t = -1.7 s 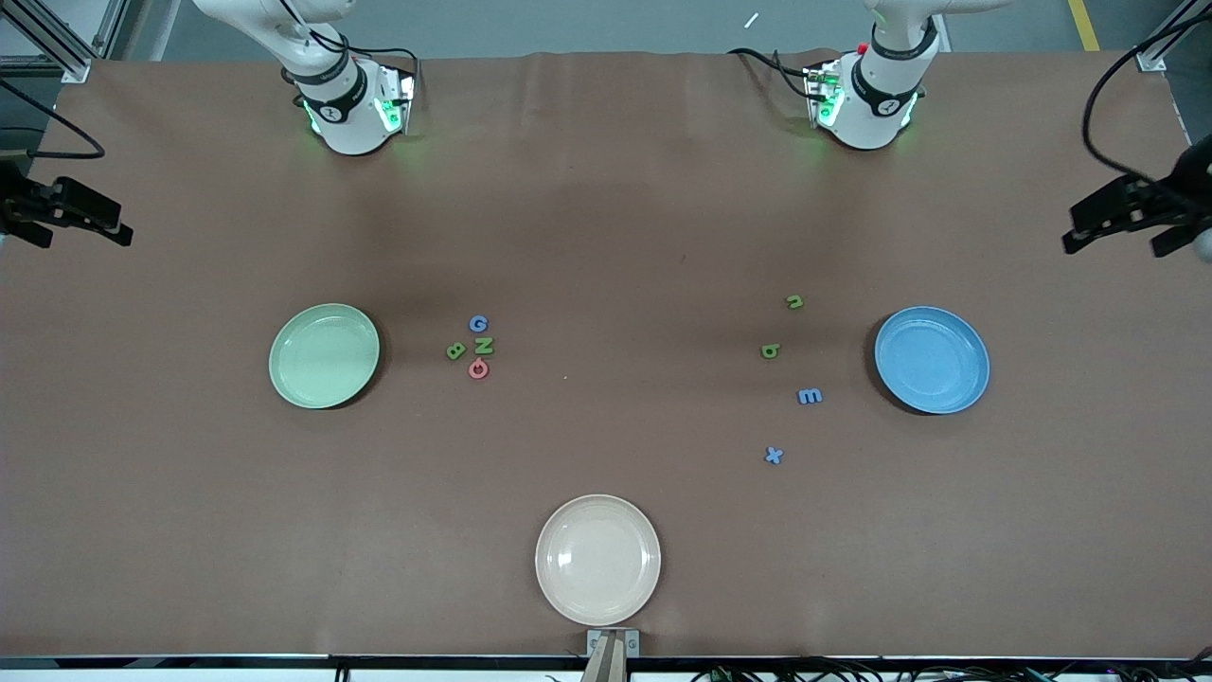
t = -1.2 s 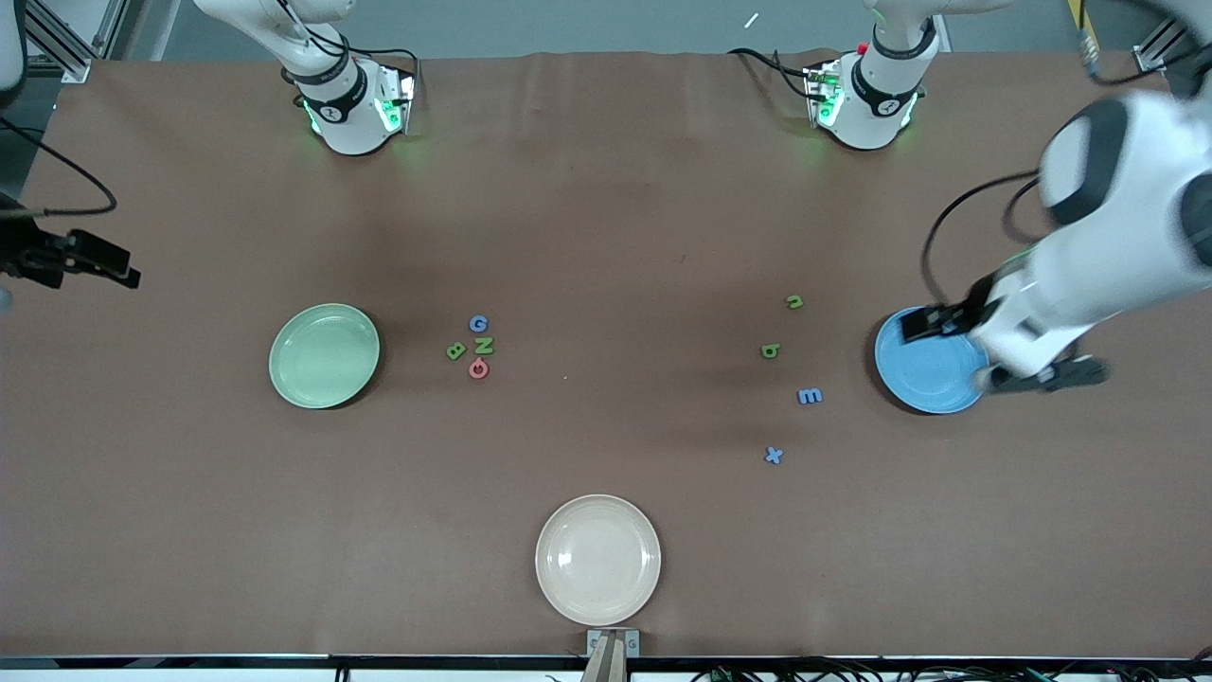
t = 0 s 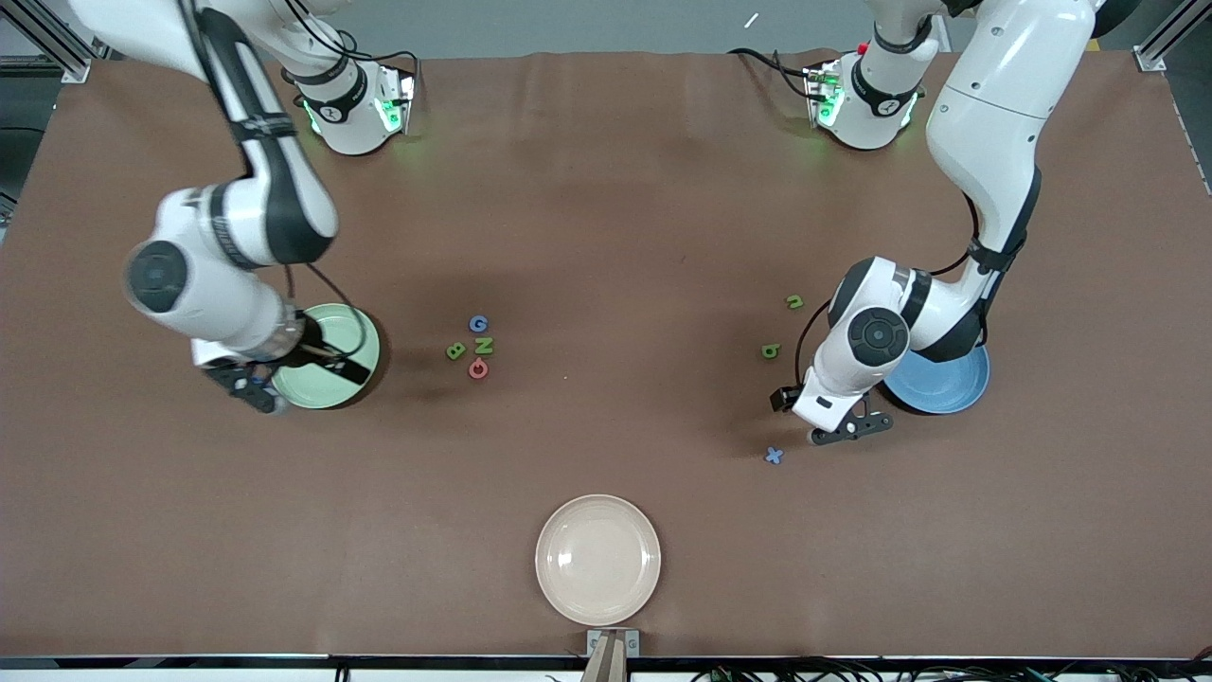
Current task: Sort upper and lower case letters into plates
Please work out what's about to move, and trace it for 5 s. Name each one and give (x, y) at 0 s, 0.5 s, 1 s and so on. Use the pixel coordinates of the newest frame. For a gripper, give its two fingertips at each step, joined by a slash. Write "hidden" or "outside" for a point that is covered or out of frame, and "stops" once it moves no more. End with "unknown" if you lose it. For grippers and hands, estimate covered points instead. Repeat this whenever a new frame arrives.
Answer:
robot's left gripper: (784, 408)/(831, 397) (791, 397)/(825, 389) (792, 405)/(820, 399) (794, 406)/(815, 401) (837, 395)/(859, 391) (917, 361)/(940, 361) (938, 346)/(960, 349) (934, 344)/(956, 347) (914, 346)/(964, 356) (875, 376)/(931, 380) (787, 428)/(838, 421)
robot's right gripper: (322, 351)/(364, 376) (388, 347)/(424, 374) (413, 349)/(440, 372) (426, 344)/(453, 367) (434, 343)/(459, 364) (445, 344)/(468, 364) (454, 351)/(464, 360) (407, 351)/(418, 359) (335, 346)/(347, 352) (328, 336)/(340, 341) (308, 333)/(341, 343)

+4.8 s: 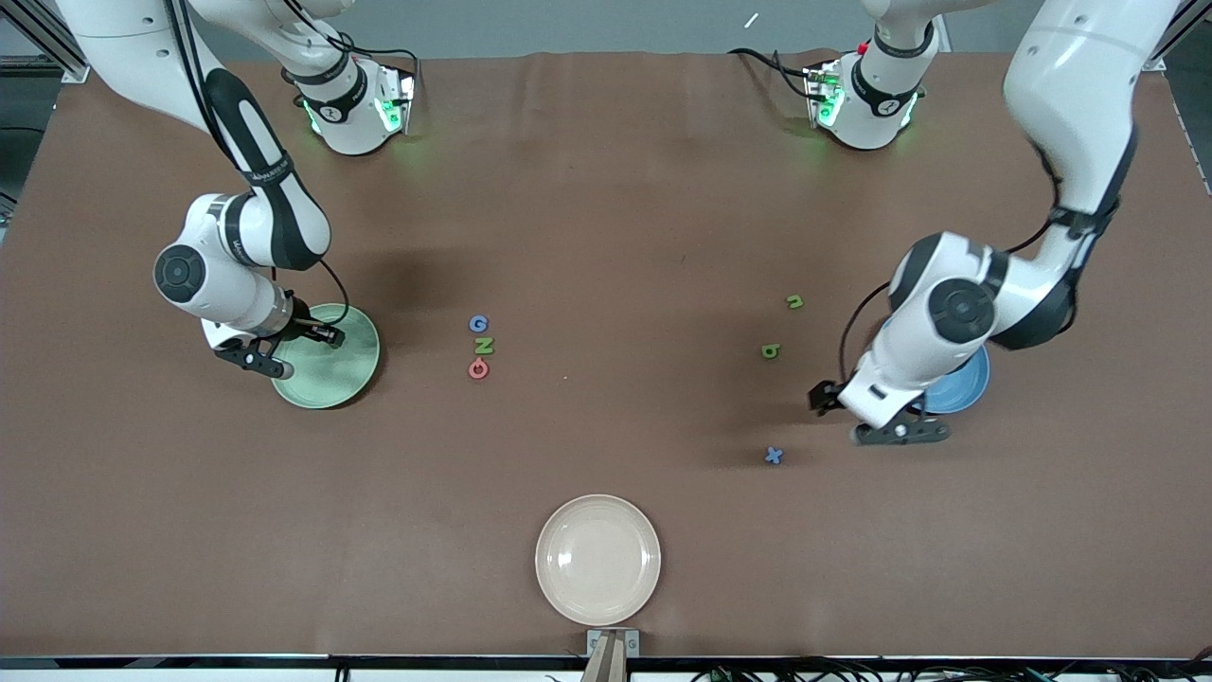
red letter Q: (477, 368) (477, 368) (477, 368) (477, 368) (477, 368) (477, 368) (473, 368) (456, 367) (405, 358) (354, 349) (346, 349)
robot's left gripper: (820, 412)/(874, 410) (764, 446)/(812, 435) (759, 458)/(804, 446) (757, 462)/(792, 452) (759, 460)/(783, 454) (762, 460)/(779, 455) (788, 456)/(806, 451) (854, 413)/(873, 410) (916, 370)/(934, 370) (904, 355)/(922, 356) (911, 345)/(929, 347)
robot's right gripper: (318, 333)/(340, 341) (311, 334)/(354, 347) (367, 333)/(411, 348) (418, 341)/(462, 357) (455, 349)/(497, 367) (465, 358)/(497, 372) (475, 365)/(490, 372) (449, 360)/(465, 367) (353, 347)/(371, 352) (336, 342)/(353, 345) (339, 343)/(356, 346)

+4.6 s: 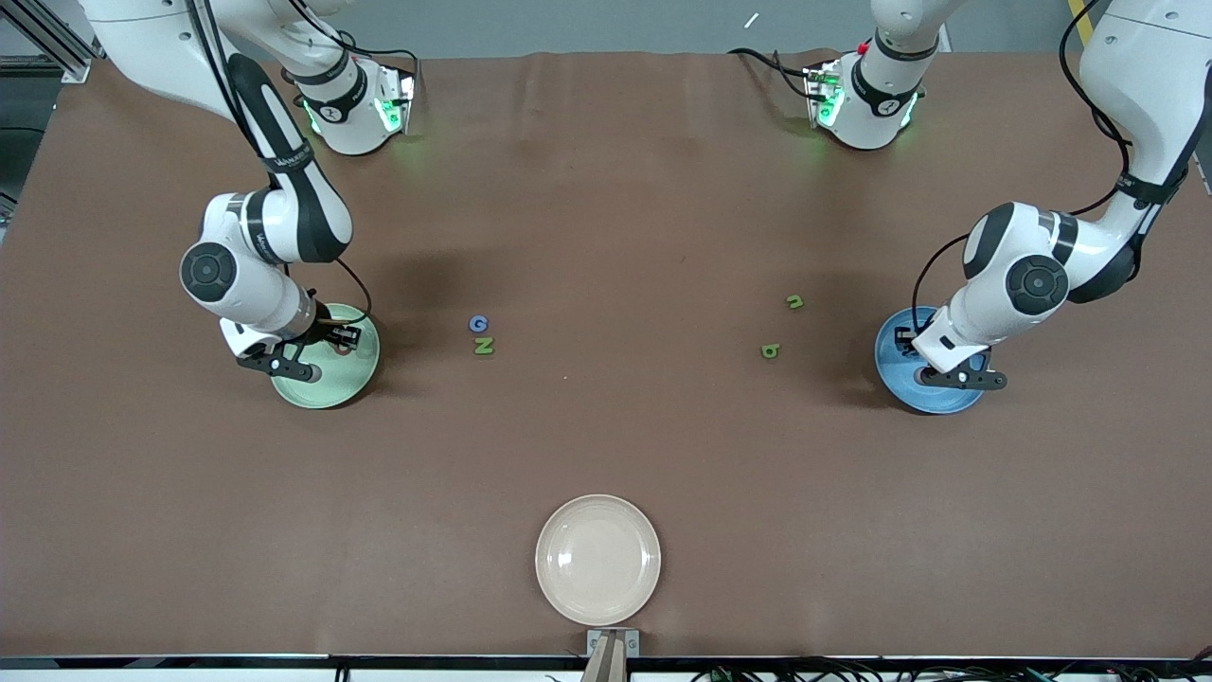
green letter N: (483, 345) (483, 345) (483, 345) (483, 345) (483, 345) (483, 345) (483, 345) (483, 345) (481, 350) (456, 358) (390, 359)
robot's left gripper: (905, 352)/(923, 353) (910, 343)/(928, 344) (908, 340)/(925, 341) (884, 335)/(934, 340) (820, 331)/(871, 320) (778, 324)/(824, 308) (777, 317)/(821, 302) (780, 310)/(814, 299) (783, 311)/(808, 302) (788, 310)/(804, 304) (797, 335)/(811, 330)
robot's right gripper: (337, 341)/(354, 345) (340, 343)/(356, 347) (345, 347)/(361, 351) (326, 338)/(371, 347) (378, 344)/(428, 348) (439, 347)/(487, 350) (459, 343)/(505, 346) (474, 340)/(513, 343) (483, 344)/(503, 346) (463, 354)/(480, 357) (381, 354)/(400, 355)

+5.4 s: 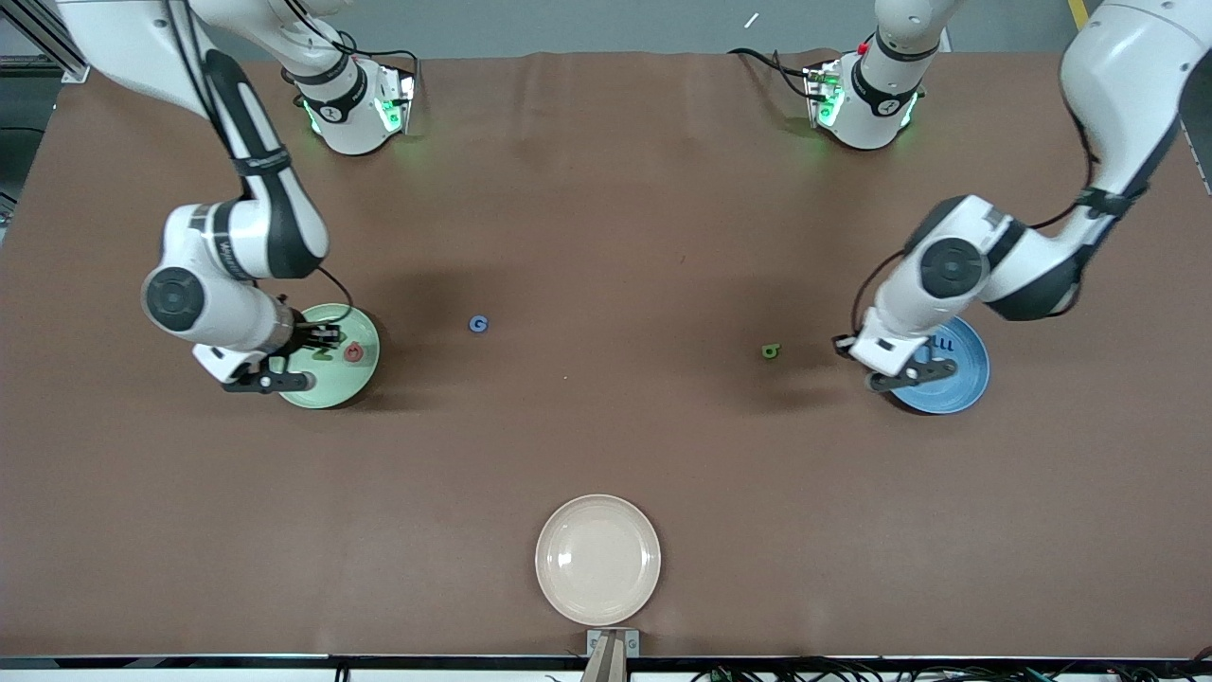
robot's left gripper: (852, 356)/(867, 353) (927, 377)/(943, 376) (934, 381)/(949, 381) (941, 379)/(956, 380) (933, 378)/(961, 380) (886, 379)/(939, 382) (782, 376)/(833, 369) (754, 365)/(801, 354) (750, 354)/(786, 344) stops
robot's right gripper: (314, 345)/(333, 344) (277, 339)/(295, 337) (289, 335)/(307, 333) (297, 332)/(314, 331) (295, 334)/(320, 332) (284, 334)/(331, 329) (376, 321)/(424, 328) (440, 312)/(484, 325) (462, 313)/(497, 324) (468, 318)/(494, 326) (469, 321)/(492, 329)

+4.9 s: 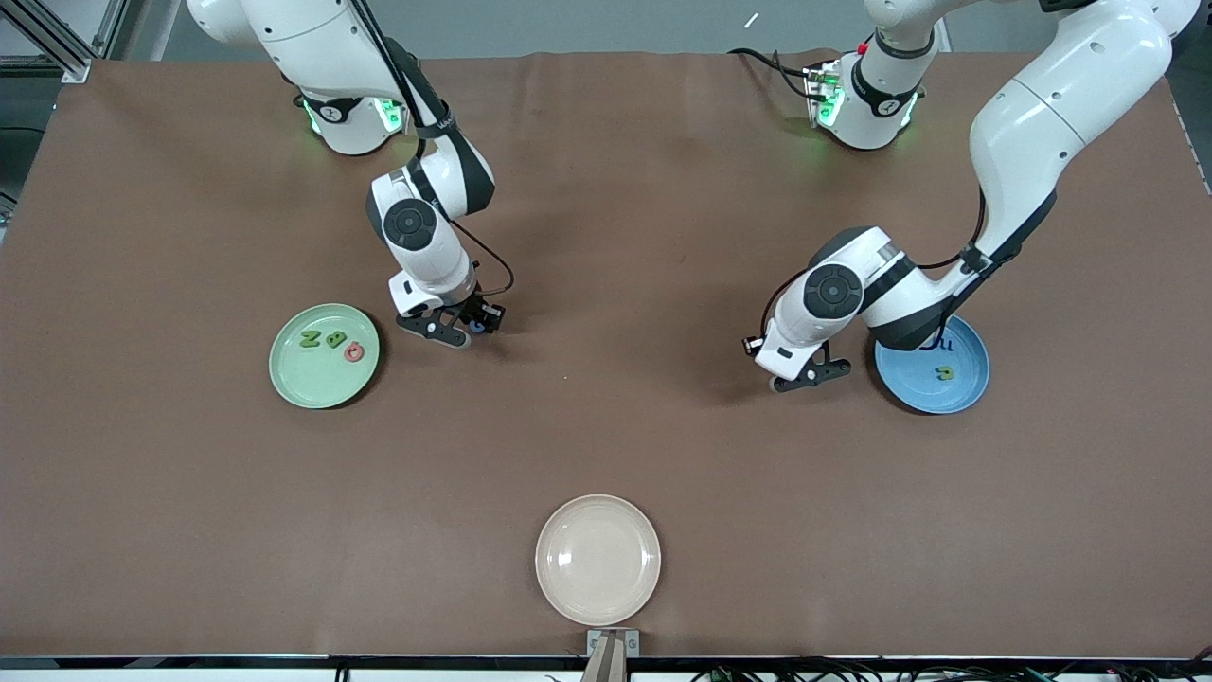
blue letter G: (477, 324) (475, 328) (466, 337) hidden hidden hidden hidden (326, 373) stops
robot's left gripper: (759, 351)/(783, 345) (759, 355)/(777, 350) (780, 370)/(798, 365) (883, 376)/(903, 374) (924, 375)/(944, 375) (917, 383)/(937, 383) (911, 383)/(934, 383) (906, 387)/(957, 387) (903, 389)/(954, 390) (880, 392)/(930, 392) (855, 378)/(907, 380)
robot's right gripper: (469, 321)/(492, 328) (472, 324)/(488, 329) (431, 355)/(448, 360) (325, 376)/(343, 378) (310, 378)/(328, 380) (311, 373)/(328, 375) (311, 369)/(332, 371) (286, 370)/(334, 373) (207, 374)/(267, 373) (106, 367)/(172, 366) (94, 373)/(162, 372)

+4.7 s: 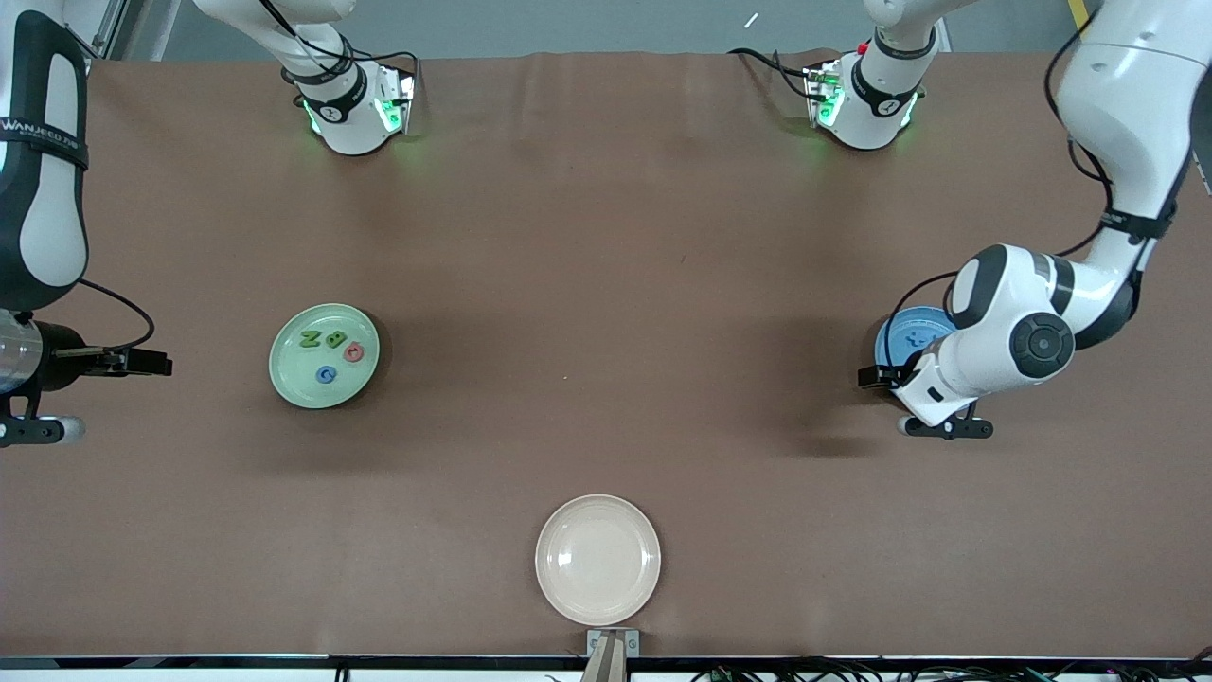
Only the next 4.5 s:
robot's left gripper: (865, 385)/(916, 387) (862, 371)/(915, 373) (930, 341)/(991, 340) (999, 276)/(1071, 274) (1049, 247)/(1127, 245) stops
robot's right gripper: (101, 369)/(168, 368) (96, 375)/(165, 373) (117, 362)/(184, 358) (96, 353)/(165, 350) (69, 300)/(139, 299) (69, 257)/(140, 254) (54, 239)/(127, 236) stops

